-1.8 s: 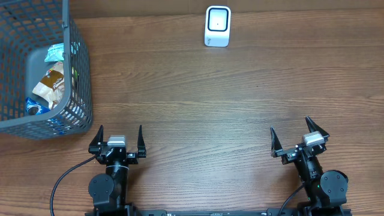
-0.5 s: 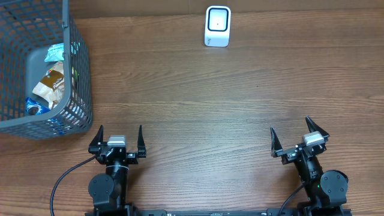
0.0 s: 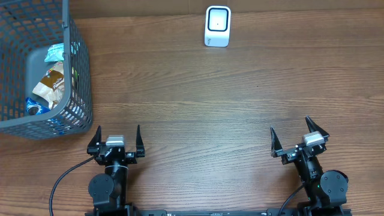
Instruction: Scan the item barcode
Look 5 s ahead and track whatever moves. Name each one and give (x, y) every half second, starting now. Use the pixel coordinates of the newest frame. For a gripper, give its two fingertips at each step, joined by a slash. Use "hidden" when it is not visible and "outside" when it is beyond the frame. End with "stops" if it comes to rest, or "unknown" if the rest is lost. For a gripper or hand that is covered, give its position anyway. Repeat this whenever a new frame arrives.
robot's left gripper: (102, 127)/(135, 126) (100, 129)/(132, 125) (98, 106)/(133, 105) (100, 91)/(135, 92) (91, 79)/(129, 80) (74, 55)/(117, 57) (68, 47)/(110, 47) (27, 50)/(69, 36) (11, 87)/(38, 67) (35, 95)/(57, 79) (57, 95)/(77, 82)
robot's right gripper: (272, 130)/(305, 119) (273, 128)/(306, 118) (276, 128)/(310, 118) (278, 129)/(315, 119) (291, 135)/(332, 123) (288, 119)/(329, 103) (278, 96)/(313, 83) (265, 99)/(294, 89) (266, 100)/(292, 92) stops

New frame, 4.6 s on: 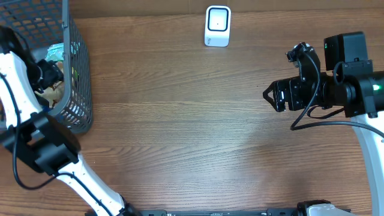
brown and beige snack bag: (53, 86) (53, 86) (53, 86) (46, 66) (39, 47) (107, 60) (146, 72) (154, 80) (157, 83) stops
robot's left gripper: (42, 97)/(63, 82) (61, 95)/(81, 82) (76, 92)/(76, 92) (57, 72)/(57, 72) (23, 30)/(23, 30) (119, 34)/(119, 34) (161, 72)/(161, 71) (164, 93)/(164, 93) (151, 57)/(170, 55) (42, 45)/(73, 31) outside/(16, 39)
robot's right gripper: (266, 101)/(292, 92) (266, 101)/(292, 93) (266, 102)/(292, 94) (263, 102)/(289, 94) (262, 94)/(286, 84) (288, 88)/(321, 84) (288, 94)/(321, 93) stops

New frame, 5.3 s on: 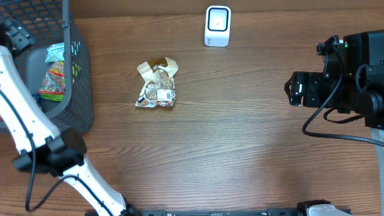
robot's left gripper: outside/(23, 43) (28, 74)/(50, 59) (45, 83)/(65, 70) (46, 81)/(67, 67) (54, 85)/(75, 71) (56, 85)/(75, 72) (43, 81)/(66, 65) outside/(30, 48) (16, 97)/(53, 75) outside/(10, 46) (14, 77)/(39, 54)

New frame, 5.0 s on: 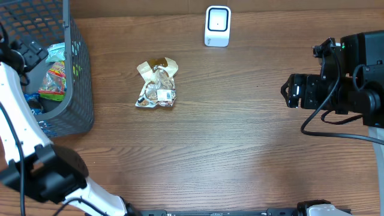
colourful green candy bag: (58, 81) (58, 81) (58, 81) (59, 81) (59, 81) (59, 81) (59, 81) (60, 82) (63, 83) (66, 86) (66, 86)
robot's left gripper: (14, 77)/(39, 54) (44, 88)/(66, 70) (56, 97)/(78, 80) (69, 89)/(69, 89) (67, 85)/(67, 85) (25, 61)/(41, 49) (51, 85)/(70, 72) (63, 80)/(63, 80) (51, 65)/(51, 65) (16, 45)/(29, 36) (48, 78)/(66, 65)

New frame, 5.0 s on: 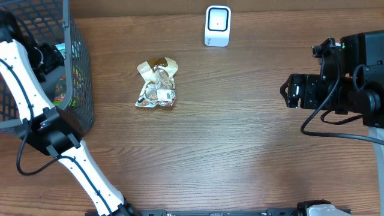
colourful green candy bag: (66, 86) (66, 86) (66, 87) (52, 64) (38, 40) (77, 36) (140, 62) (163, 83) (166, 83) (168, 83) (169, 83)
robot's left gripper: (48, 78)/(66, 65) (59, 93)/(80, 80) (73, 89)/(73, 88) (64, 83)/(64, 82) (23, 39)/(24, 39) (78, 21)/(78, 20) (148, 64)/(148, 64) (158, 82)/(164, 81) (151, 66)/(167, 62) (77, 47)/(107, 37) outside/(21, 67)

